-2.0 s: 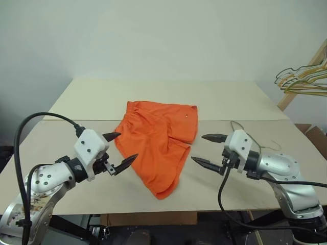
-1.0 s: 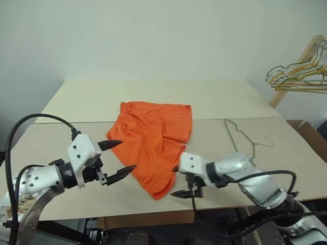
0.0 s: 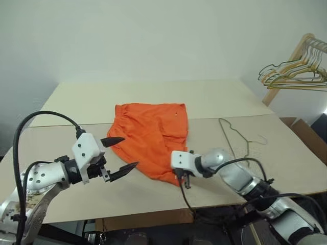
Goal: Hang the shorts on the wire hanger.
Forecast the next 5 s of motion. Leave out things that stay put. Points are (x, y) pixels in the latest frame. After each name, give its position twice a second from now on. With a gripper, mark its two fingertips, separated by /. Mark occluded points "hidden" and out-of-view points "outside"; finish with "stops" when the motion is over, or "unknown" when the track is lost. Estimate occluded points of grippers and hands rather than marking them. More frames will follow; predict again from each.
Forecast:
orange shorts: (152, 139) (161, 140) (163, 140) (162, 139) (160, 139) (160, 141) (166, 148) (170, 150) (169, 151) (168, 154) (171, 158)
green wire hanger: (240, 141) (237, 140) (234, 139) (233, 139) (232, 139) (231, 138) (227, 135) stops
left gripper: (125, 138)/(139, 162) (128, 138)/(140, 163) (129, 139)/(139, 164) (120, 143)/(129, 168) (114, 147)/(124, 172) (108, 149)/(118, 174) (114, 150)/(120, 175) (120, 157)/(120, 177) (120, 160)/(120, 171) (119, 165)/(119, 168) (121, 171)/(121, 174)
right gripper: (176, 176)/(176, 180) (202, 153)/(206, 168) (182, 137)/(182, 158) (140, 148)/(138, 163) (134, 151)/(131, 160) (140, 158)/(140, 162) (172, 169)/(172, 176) (178, 169)/(180, 176) (176, 167)/(182, 181) (177, 166)/(188, 189) (204, 166)/(211, 186)

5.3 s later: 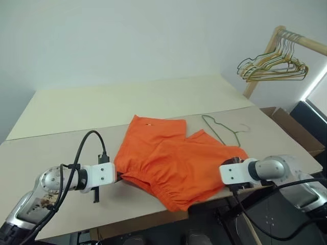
orange shorts: (174, 161) (167, 152) (161, 142) (163, 141) (164, 144) (163, 145) (163, 145) (166, 144) (178, 151) stops
left gripper: (123, 174)/(123, 178) (125, 172)/(125, 175) (130, 164)/(132, 168) (133, 159)/(141, 171) (126, 158)/(133, 180) (113, 154)/(116, 180) (104, 164)/(103, 194) (106, 168)/(104, 199) (119, 160)/(118, 188) (131, 150)/(128, 173) (136, 148)/(134, 159)
right gripper: (221, 165)/(225, 184) (210, 150)/(211, 154) (197, 127)/(198, 138) (208, 128)/(208, 149) (194, 140)/(193, 164) (153, 154)/(149, 177) (130, 163)/(126, 181) (133, 169)/(132, 175) (179, 179)/(181, 185) (200, 181)/(202, 188) (200, 177)/(202, 184)

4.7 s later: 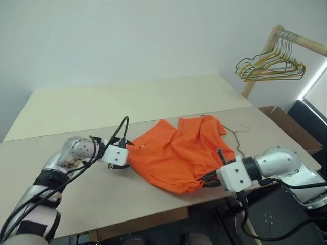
orange shorts: (181, 153) (180, 150) (170, 142) (153, 143) (155, 147) (155, 148) (155, 149) (155, 149) (159, 144) (158, 97) (157, 61)
green wire hanger: (225, 134) (220, 132) (218, 131) (222, 133) (225, 134) (223, 133) (223, 133) (223, 133) (223, 133) (221, 132) (216, 129)
left gripper: (135, 145)/(130, 166) (137, 150)/(136, 154) (111, 137)/(111, 141) (86, 156)/(86, 160) (102, 164)/(102, 168) (115, 161)/(115, 165) (115, 160)/(115, 164) (114, 161)/(114, 165) (110, 148)/(110, 152) (108, 72)/(109, 76) (104, 38)/(105, 42)
right gripper: (199, 179)/(202, 186) (200, 175)/(202, 182) (182, 156)/(184, 162) (171, 150)/(174, 156) (184, 154)/(190, 167) (184, 154)/(188, 175) (181, 152)/(183, 168) (181, 156)/(182, 162) (193, 144)/(194, 147) (194, 73)/(195, 76) (202, 41)/(203, 45)

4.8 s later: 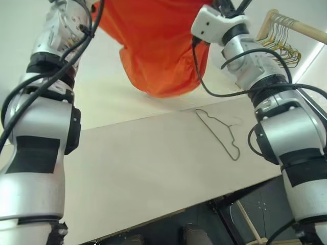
orange shorts: (156, 38) (158, 95) (151, 135) (145, 145) (141, 152) (142, 156) (141, 159) (137, 162) (137, 163) (137, 164) (136, 166)
green wire hanger: (220, 130) (209, 128) (209, 129) (206, 130) (208, 133) (209, 134) (209, 134) (206, 133) (205, 133) (210, 121) (217, 105)
left gripper: (94, 5)/(95, 9) (119, 89)/(119, 92) (108, 162)/(108, 166) (111, 183)/(111, 188) (107, 200)/(107, 204) (121, 194)/(118, 218) (125, 146)/(129, 170) (140, 126)/(148, 149) (145, 132)/(153, 155) (146, 130)/(153, 153) (146, 127)/(154, 150)
right gripper: (205, 9)/(206, 13) (197, 89)/(197, 93) (185, 145)/(187, 150) (182, 149)/(184, 154) (180, 159)/(182, 163) (190, 161)/(192, 177) (226, 151)/(217, 169) (242, 144)/(228, 150) (236, 150)/(231, 152) (238, 139)/(236, 142) (243, 124)/(242, 127)

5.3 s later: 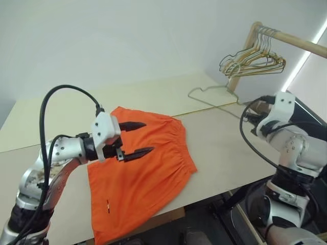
orange shorts: (136, 167) (134, 167) (133, 167) (134, 167) (135, 167) (136, 167) (139, 165) (141, 164) (142, 164) (143, 164) (145, 164)
green wire hanger: (221, 96) (190, 96) (169, 97) (168, 101) (167, 113) (166, 125) (167, 134) (171, 141) (187, 148) (232, 151) (227, 152)
left gripper: (147, 125)/(154, 148) (142, 106)/(150, 125) (146, 112)/(149, 130) (142, 120)/(144, 136) (139, 129)/(140, 139) (136, 137)/(137, 142) (135, 143)/(135, 147) (133, 138)/(132, 149) (131, 133)/(131, 152) (134, 128)/(138, 152) (134, 132)/(140, 157)
right gripper: (246, 115)/(245, 118) (237, 95)/(236, 98) (227, 87)/(225, 90) (223, 92)/(222, 98) (216, 104)/(214, 118) (210, 117)/(207, 137) (198, 134)/(196, 152) (202, 149)/(200, 159) (211, 163)/(210, 166) (234, 173)/(234, 175) (228, 175)/(228, 177)

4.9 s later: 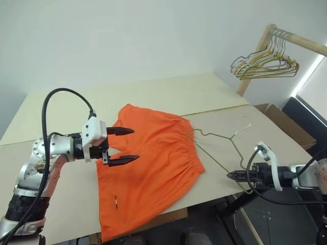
orange shorts: (145, 164) (148, 163) (147, 164) (144, 164) (142, 165) (139, 164) (134, 165) (129, 166) (130, 166) (133, 161) (144, 148)
green wire hanger: (225, 152) (234, 154) (231, 158) (228, 158) (226, 160) (217, 154) (211, 150) (195, 146) (191, 144) (190, 133) (193, 106)
left gripper: (135, 131)/(140, 156) (133, 135)/(138, 160) (135, 136)/(141, 162) (141, 143)/(149, 168) (145, 138)/(153, 164) (146, 135)/(154, 162) (143, 137)/(151, 164) (142, 138)/(150, 165) (142, 138)/(150, 165) (140, 135)/(148, 162) (137, 119)/(146, 146)
right gripper: (226, 175)/(227, 177) (234, 176)/(235, 178) (231, 181)/(231, 183) (229, 183)/(229, 185) (227, 184)/(228, 186) (219, 177)/(220, 179) (213, 170)/(213, 173) (196, 165)/(196, 167) (189, 162)/(190, 164) (189, 151)/(189, 153) (197, 132)/(197, 134)

